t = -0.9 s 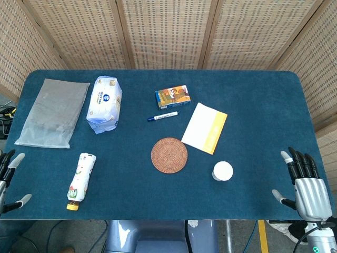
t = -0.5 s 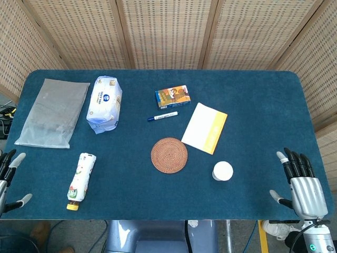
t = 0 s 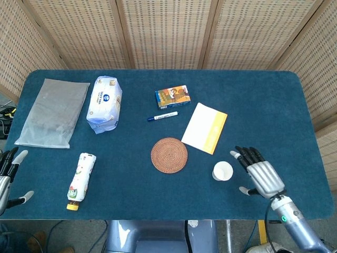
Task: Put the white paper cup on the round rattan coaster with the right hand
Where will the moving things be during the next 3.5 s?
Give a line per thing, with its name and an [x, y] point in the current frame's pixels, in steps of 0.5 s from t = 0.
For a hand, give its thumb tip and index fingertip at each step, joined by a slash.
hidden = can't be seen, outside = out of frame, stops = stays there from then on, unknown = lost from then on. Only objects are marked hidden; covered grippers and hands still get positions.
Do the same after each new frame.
white paper cup: [223, 171] [222, 172] [223, 173] [208, 160] [182, 154] [170, 154] [169, 152] [170, 151]
left robot hand: [33, 192]/[27, 151] [34, 190]/[28, 149] [34, 190]/[29, 149] [36, 189]/[31, 148] stops
right robot hand: [240, 188]/[231, 152] [223, 184]/[212, 153] [223, 182]/[219, 166] [208, 168]/[204, 154] [182, 161]/[178, 148] [171, 161]/[164, 147] [170, 163]/[155, 135] [192, 158]/[175, 126]

